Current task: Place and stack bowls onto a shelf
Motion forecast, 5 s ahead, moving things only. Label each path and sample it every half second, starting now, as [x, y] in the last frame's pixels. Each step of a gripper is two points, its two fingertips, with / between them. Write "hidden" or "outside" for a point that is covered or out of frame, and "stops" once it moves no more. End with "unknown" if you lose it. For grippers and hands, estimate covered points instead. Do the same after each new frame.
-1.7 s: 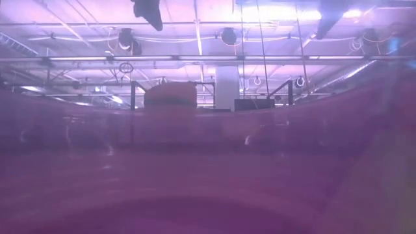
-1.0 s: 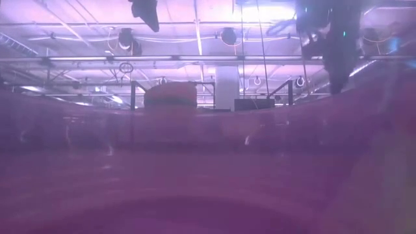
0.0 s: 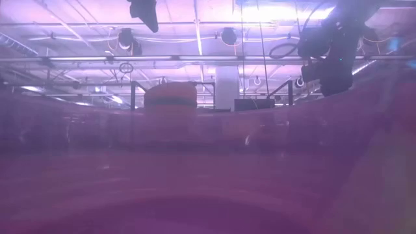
gray bowl: [317, 138] [317, 138] [316, 132] [313, 116] [301, 58] [266, 47] [225, 50] [185, 53] [180, 63] [175, 73] [171, 82]
robot's left gripper: [157, 33]/[157, 31] [157, 33]/[157, 31] [156, 33]/[156, 31] [156, 33]/[156, 31] [151, 34]/[152, 33] [142, 31]/[143, 30] [129, 19]/[130, 18] [125, 18]/[127, 17] stops
robot's right gripper: [332, 123]/[332, 124] [330, 132]/[330, 132] [327, 138]/[327, 138] [330, 115]/[330, 115] [304, 46]/[304, 46] [249, 42]/[249, 42] [203, 35]/[203, 35] [188, 50]/[188, 50] [186, 66]/[186, 66] [184, 77]/[183, 77] [182, 77]/[181, 76]

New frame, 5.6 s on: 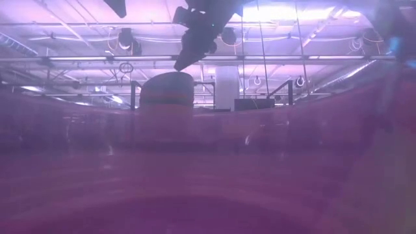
gray bowl: [168, 88] [168, 88] [168, 88] [168, 88] [168, 90] [167, 93] [167, 97] stops
robot's left gripper: [124, 19]/[125, 17] [124, 19]/[125, 18] [124, 19]/[125, 17] [124, 19]/[125, 17] [124, 19]/[125, 17] [124, 19]/[125, 17] [124, 19]/[125, 17] [124, 14]/[125, 12] [138, 7]/[137, 3] [140, 20]/[138, 12] [143, 41]/[143, 34]
robot's right gripper: [179, 74]/[178, 73] [177, 52]/[176, 51] [183, 57]/[183, 57] [184, 77]/[184, 77] [186, 72]/[186, 72] [182, 70]/[182, 70] [183, 85]/[183, 85] [211, 39]/[211, 39] outside outside outside

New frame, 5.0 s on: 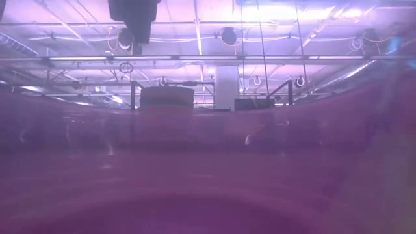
translucent purple bowl: [202, 120] [202, 120] [202, 120] [194, 120] [187, 119] [183, 118] [183, 118] [183, 118] [181, 118] [178, 117] [194, 88]
robot's left gripper: [142, 41]/[142, 34] [149, 66]/[150, 59] [145, 91]/[145, 83] [141, 112]/[140, 106] [122, 86]/[119, 76] [119, 105]/[118, 101] [119, 108]/[117, 103] [126, 107]/[127, 101] [140, 106]/[142, 101] [140, 125]/[141, 121] [144, 139]/[144, 138]

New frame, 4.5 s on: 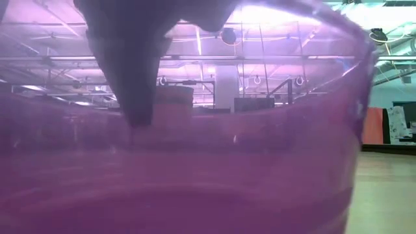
translucent purple bowl: [178, 117] [194, 88] [211, 58] [230, 40] [231, 50] [232, 63] [235, 77] [237, 91] [237, 98] [239, 101] [240, 101]
robot's left gripper: [140, 125]/[141, 121] [144, 139]/[144, 138] [175, 113]/[175, 113] [222, 39]/[222, 39] [223, 54]/[223, 54] [221, 55]/[221, 55] [222, 61]/[222, 61] [230, 91]/[230, 91] [230, 95]/[231, 95] [231, 94]/[232, 94] [233, 91]/[234, 91]

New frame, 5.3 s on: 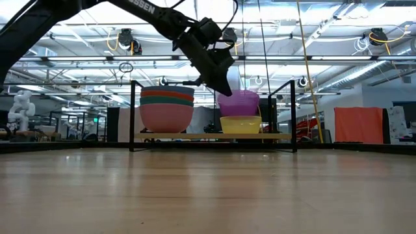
translucent purple bowl: [239, 103] [240, 120] stops
robot's left gripper: [231, 95]/[232, 95] [233, 103]/[234, 103] [226, 68]/[227, 67] [194, 39]/[194, 38] [162, 36]/[162, 34] [158, 34]/[158, 32] [159, 34]/[158, 32] [160, 34]/[159, 32] [160, 32]/[159, 30] [159, 31]/[159, 29] [160, 34]/[160, 33]
robot's right gripper: outside outside outside [336, 4]/[334, 6] outside outside outside outside outside outside outside

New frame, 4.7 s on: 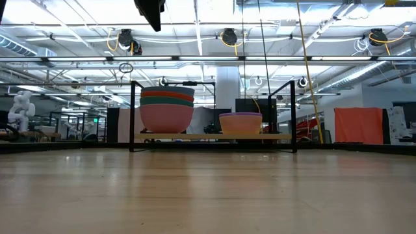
translucent orange bowl: hidden hidden [296, 31] [240, 49] [237, 87] [239, 101] [240, 108] [241, 112] stops
robot's left gripper: [158, 31]/[158, 29] [161, 35]/[160, 34] [163, 38]/[163, 37] [163, 43]/[163, 42] [162, 46]/[163, 46] [161, 48]/[161, 48] [159, 48]/[159, 48] stops
robot's right gripper: outside outside [294, 44]/[294, 44] [240, 53]/[240, 53] [243, 94]/[243, 94] [247, 116]/[247, 116] [244, 117]/[245, 118] [241, 89]/[243, 90] [237, 87]/[237, 87] [233, 89]/[233, 89] [231, 93]/[231, 93]

